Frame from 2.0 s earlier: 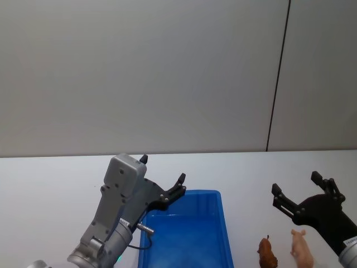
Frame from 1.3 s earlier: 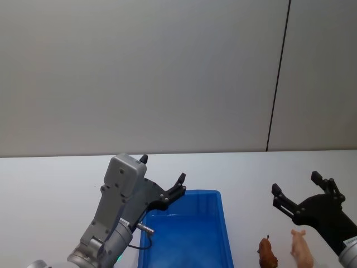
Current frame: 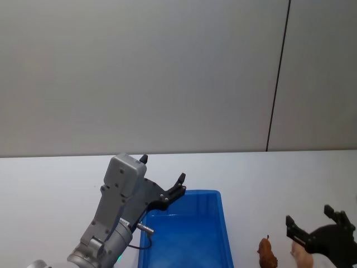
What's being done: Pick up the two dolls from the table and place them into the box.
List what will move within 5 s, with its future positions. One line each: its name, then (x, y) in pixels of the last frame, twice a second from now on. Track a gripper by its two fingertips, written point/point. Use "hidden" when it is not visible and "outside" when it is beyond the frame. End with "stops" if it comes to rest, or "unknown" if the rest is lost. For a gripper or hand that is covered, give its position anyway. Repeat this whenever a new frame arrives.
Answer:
pink toy pig: (302, 251) (302, 251) (301, 250) (301, 249) (300, 249) (299, 235) (291, 216) (257, 192) (208, 197) (171, 235) (171, 235)
robot's right gripper: (289, 221)/(325, 211) (291, 238)/(327, 229) (281, 245)/(315, 236) (277, 251)/(310, 243) (282, 253)/(307, 248) (292, 247)/(305, 244) (285, 217)/(298, 214) (248, 194)/(260, 188) (198, 196)/(213, 188) (177, 207)/(204, 192) (203, 210)/(234, 195)

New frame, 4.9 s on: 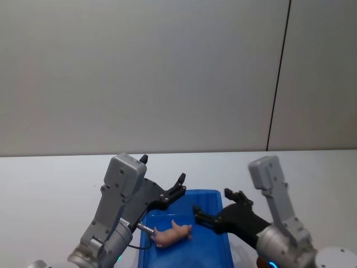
brown toy lion: (266, 257) (266, 257) (266, 257) (266, 257) (266, 257) (266, 257) (266, 255) (273, 237) (261, 205) (224, 191) (187, 215)
robot's right gripper: (195, 209)/(225, 193) (226, 223)/(259, 208) (238, 241)/(271, 226) (247, 251)/(280, 238) (248, 256)/(281, 244) (249, 262)/(279, 250) (256, 262)/(273, 255) (265, 246)/(280, 241) (255, 211)/(270, 205) (218, 197)/(232, 190) (183, 214)/(207, 198)

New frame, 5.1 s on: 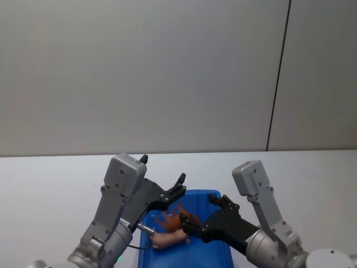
brown toy lion: (180, 221) (192, 226) stops
small blue toy: hidden hidden hidden hidden hidden (102, 260) (102, 260) (102, 260) (103, 260) (105, 259) (107, 255)
robot's left gripper: (145, 156)/(181, 173) (145, 156)/(181, 173) (145, 156)/(181, 173) (129, 165)/(165, 182) (99, 183)/(135, 198) (83, 205)/(119, 217) (80, 224)/(114, 236) (84, 236)/(117, 249) (85, 247)/(117, 260) (94, 255)/(115, 264) (100, 249)/(114, 255)
robot's right gripper: (182, 217)/(209, 199) (207, 222)/(237, 203) (234, 224)/(264, 206) (242, 224)/(272, 207) (244, 225)/(274, 207) stops

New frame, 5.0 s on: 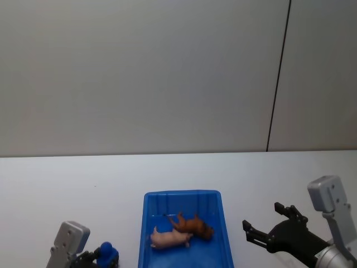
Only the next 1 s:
small blue toy: (107, 255) (112, 218) (138, 193)
robot's left gripper: (100, 249)/(114, 255) (106, 212)/(117, 218) (134, 188)/(143, 193)

